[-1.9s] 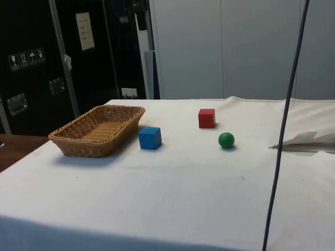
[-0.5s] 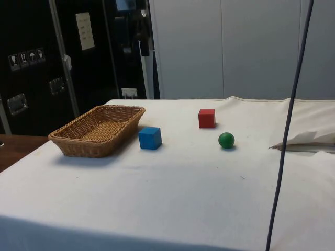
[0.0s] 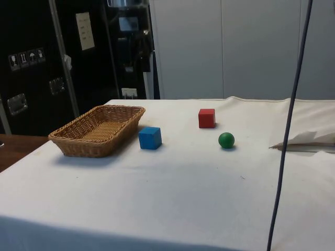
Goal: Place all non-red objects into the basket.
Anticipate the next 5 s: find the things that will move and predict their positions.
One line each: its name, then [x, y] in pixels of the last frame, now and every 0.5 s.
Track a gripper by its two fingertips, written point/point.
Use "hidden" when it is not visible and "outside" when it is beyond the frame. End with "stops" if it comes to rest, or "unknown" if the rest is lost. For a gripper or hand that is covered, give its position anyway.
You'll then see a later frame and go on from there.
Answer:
blue cube: [150, 138] [150, 138] [150, 138] [150, 138] [150, 138] [150, 137] [148, 135] [147, 132] [143, 123] [135, 107] [131, 98]
black two-finger gripper: [130, 78]/[147, 71] [135, 93]/[150, 85] [139, 103]/[152, 94] [140, 114]/[152, 104] [140, 125]/[153, 115] [141, 133]/[153, 122] [141, 135]/[151, 126] [140, 138]/[150, 129] [137, 130]/[146, 122] [129, 114]/[139, 107] [124, 104]/[133, 98]

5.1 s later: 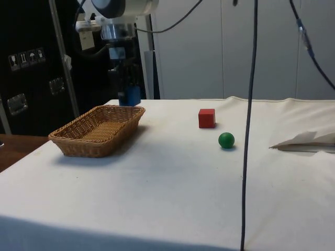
blue cube: [130, 96] [126, 105] [122, 115] [119, 122] stops
black two-finger gripper: [124, 102]/[132, 97] [120, 111]/[129, 105] [116, 120]/[125, 113] [112, 126]/[122, 119] [110, 120]/[123, 113] [107, 112]/[123, 106] [111, 100]/[126, 94] [117, 86]/[132, 82] [127, 75]/[140, 72] [135, 72]/[148, 70] [142, 71]/[153, 68]

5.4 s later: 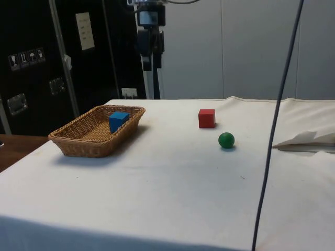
black two-finger gripper: [147, 70]/[158, 67] [159, 70]/[166, 67] [174, 71]/[179, 66] [188, 72]/[191, 67] [200, 74]/[202, 69] [207, 82]/[209, 76] [214, 91]/[215, 83] [219, 100]/[220, 91] [221, 113]/[222, 101] [224, 124]/[225, 111] [227, 134]/[228, 120]

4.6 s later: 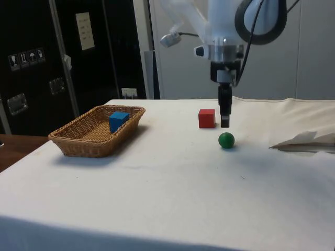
green ball: [227, 140] [227, 140] [227, 140] [227, 140] [227, 140] [227, 140] [227, 140] [226, 138] [221, 131] [209, 120] [198, 109]
black two-finger gripper: [225, 127]/[226, 113] [228, 136]/[228, 122] [228, 140]/[229, 125] [227, 141]/[228, 126] [226, 141]/[228, 127] [224, 142]/[228, 128] [223, 146]/[228, 134] [223, 146]/[227, 137] [217, 140]/[222, 131] [206, 128]/[211, 120] [194, 117]/[200, 109]

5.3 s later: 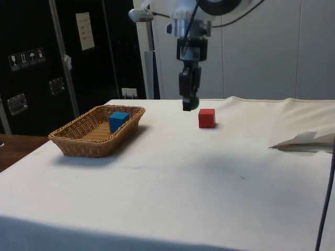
green ball: [191, 102] [169, 104] [149, 100] [131, 99] [115, 101] [105, 113] [101, 128] [102, 136] [103, 139] stops
black two-finger gripper: [187, 110]/[193, 102] [164, 111]/[171, 104] [145, 108]/[152, 101] [126, 107]/[135, 100] [110, 109]/[118, 101] [100, 120]/[109, 113] [96, 135]/[105, 127] [93, 141]/[106, 131] [92, 136]/[109, 125] [94, 124]/[111, 115] [102, 107]/[118, 100]

